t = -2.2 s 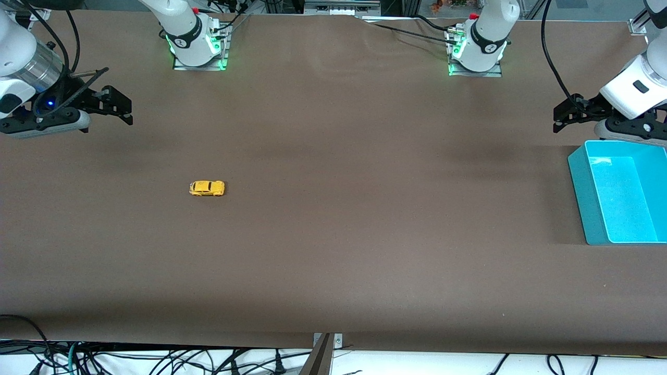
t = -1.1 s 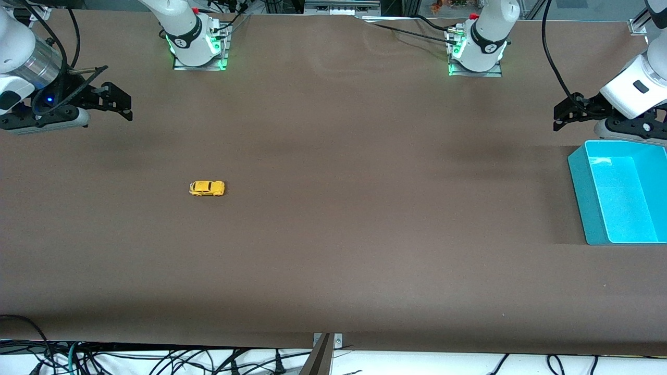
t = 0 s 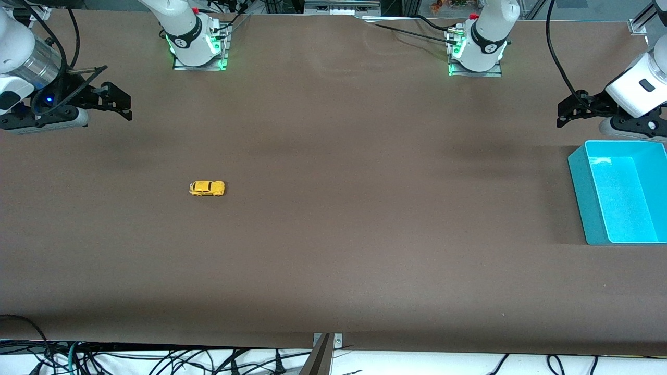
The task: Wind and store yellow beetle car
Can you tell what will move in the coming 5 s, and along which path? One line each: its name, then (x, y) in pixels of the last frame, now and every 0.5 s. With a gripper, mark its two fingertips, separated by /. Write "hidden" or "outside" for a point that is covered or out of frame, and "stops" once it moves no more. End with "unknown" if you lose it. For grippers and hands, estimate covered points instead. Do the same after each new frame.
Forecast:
robot's right gripper: (88, 123)/(129, 117) (88, 123)/(129, 117) (88, 123)/(129, 117) (91, 124)/(131, 118) (106, 133)/(144, 127) (125, 143)/(160, 136) (163, 149)/(191, 130) (191, 171)/(204, 145) (200, 192)/(204, 167) (205, 196)/(208, 172) (208, 192)/(210, 180)

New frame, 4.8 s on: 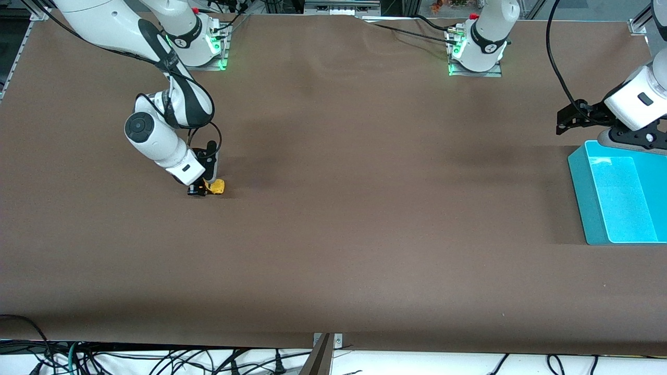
yellow beetle toy car: (207, 187) (209, 185) (215, 183) (212, 183) (197, 185) (175, 185) (156, 185) (160, 184) (218, 186) (347, 194) (472, 202)
robot's right gripper: (208, 193)/(210, 177) (208, 192)/(210, 180) (216, 190)/(217, 178) (215, 189)/(215, 178) (198, 191)/(198, 180) (174, 193)/(175, 181) (154, 192)/(155, 180) (152, 190)/(153, 176) (143, 201)/(145, 172) (123, 188)/(136, 157) (96, 169)/(126, 140)

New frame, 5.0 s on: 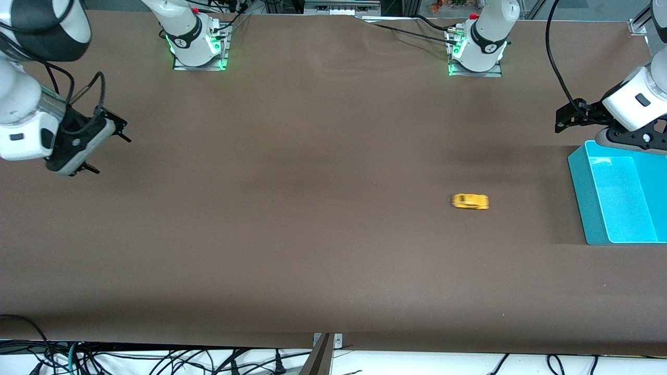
yellow beetle toy car: (470, 202) (522, 205) (562, 207) stops
robot's left gripper: (558, 128)/(599, 135) (559, 129)/(600, 135) (561, 123)/(602, 129) (564, 125)/(603, 133) (559, 138)/(586, 159) (560, 158)/(576, 184) (559, 175)/(567, 202) (562, 180)/(567, 206) (559, 185)/(564, 211) (559, 191)/(565, 216) (557, 198)/(560, 214)
robot's right gripper: (97, 170)/(126, 141) (76, 138)/(116, 126) (61, 128)/(103, 121) (64, 125)/(106, 119) (65, 125)/(107, 119) (62, 124)/(104, 119) (59, 124)/(101, 119) (48, 123)/(91, 119) stops

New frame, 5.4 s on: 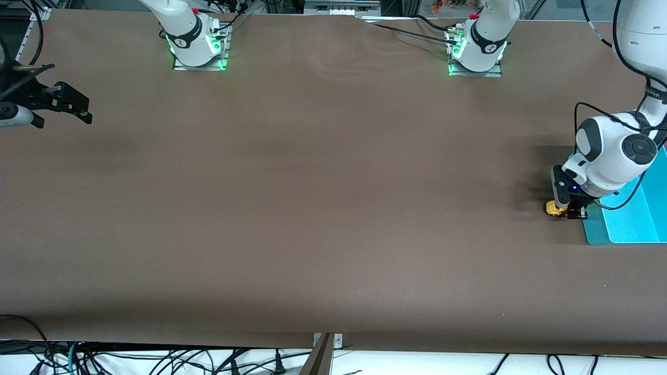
yellow beetle toy car: (563, 208) (559, 203) (600, 185) (624, 178) (614, 180) stops
robot's left gripper: (560, 203)/(563, 215) (555, 197)/(557, 211) (597, 178)/(600, 192) (631, 166)/(633, 179) (608, 175)/(609, 188) (608, 169)/(608, 184) (627, 160)/(626, 188) (628, 149)/(635, 183) (586, 148)/(605, 181) (548, 132)/(586, 152) (561, 140)/(603, 144)

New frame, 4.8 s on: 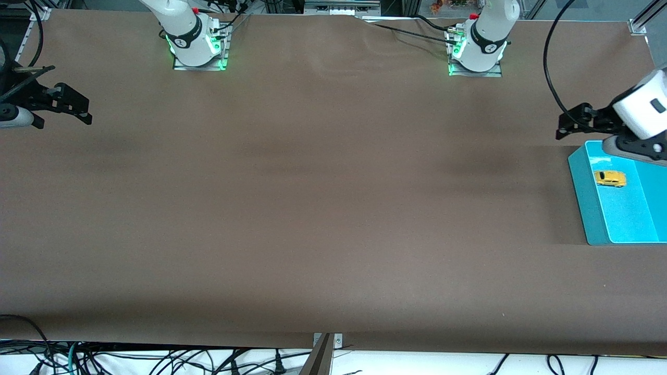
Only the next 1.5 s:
robot's left gripper: (558, 134)/(600, 144) (553, 139)/(594, 140) (553, 134)/(593, 135) (551, 127)/(591, 129)

